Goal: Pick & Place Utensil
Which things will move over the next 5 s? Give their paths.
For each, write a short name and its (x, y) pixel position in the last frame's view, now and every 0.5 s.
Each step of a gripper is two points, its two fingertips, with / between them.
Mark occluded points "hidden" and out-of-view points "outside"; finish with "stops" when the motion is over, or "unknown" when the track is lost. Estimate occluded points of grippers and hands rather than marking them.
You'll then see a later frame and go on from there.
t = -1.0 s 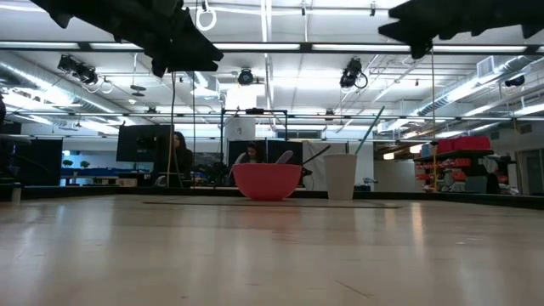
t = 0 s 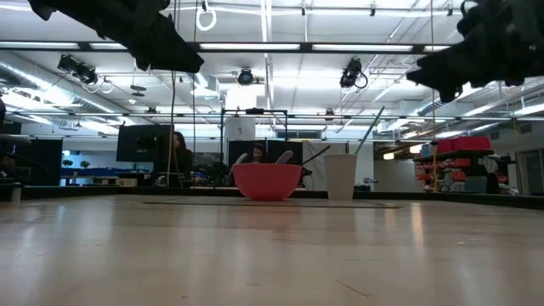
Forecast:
robot's left gripper: (198, 69)/(202, 63) (201, 66)/(204, 59) (188, 72)/(187, 63) (160, 77)/(157, 68) (149, 84)/(145, 75) stops
robot's right gripper: (416, 61)/(406, 74) (432, 68)/(416, 82) (447, 58)/(428, 74) (460, 39)/(438, 57) (446, 59)/(430, 74) (453, 54)/(434, 70) (443, 67)/(427, 80) stops

